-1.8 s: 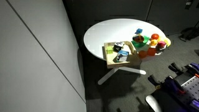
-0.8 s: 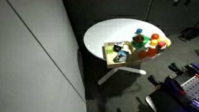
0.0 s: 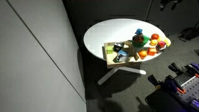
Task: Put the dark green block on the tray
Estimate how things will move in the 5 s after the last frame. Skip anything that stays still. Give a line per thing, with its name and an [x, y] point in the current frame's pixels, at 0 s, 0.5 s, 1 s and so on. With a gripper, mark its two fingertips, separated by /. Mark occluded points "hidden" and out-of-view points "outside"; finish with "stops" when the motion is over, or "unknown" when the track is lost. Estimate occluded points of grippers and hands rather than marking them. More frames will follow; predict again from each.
gripper: [172, 10]/[162, 11] [168, 13]/[158, 15] [167, 14]/[157, 16] [166, 16]/[156, 17] [163, 20]/[153, 21] [159, 25]/[150, 26] [156, 28]/[148, 30] [154, 30]/[146, 31] [152, 32]/[144, 34] [151, 33]/[144, 35] [150, 34]/[143, 36]

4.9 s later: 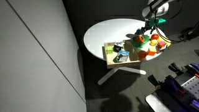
dark green block: [145, 39] [145, 39] [145, 39] [146, 38] [144, 35] [142, 32] [141, 30] [141, 30] [142, 29] [141, 29] [140, 30]
gripper: [151, 34]/[143, 36] [150, 35]/[142, 37] [149, 36]/[143, 38] [149, 36]/[144, 37] [148, 32]/[144, 34] [145, 29]/[141, 31] [143, 28]/[138, 29] [144, 26]/[140, 28] [145, 27]/[140, 28] [145, 27]/[140, 28] [142, 27]/[137, 29]

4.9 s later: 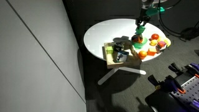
dark green block: [140, 30] [139, 31] [137, 35] [135, 41] [133, 45] [128, 48] [126, 50] stops
gripper: [143, 27]/[138, 29] [141, 28]/[136, 30] [141, 33]/[136, 35] [138, 39]/[134, 42] [134, 42]/[130, 45] [135, 40]/[129, 44] [137, 35]/[130, 39] [141, 32]/[133, 36] [149, 30]/[141, 34] [156, 28]/[146, 32] [160, 24]/[151, 28]

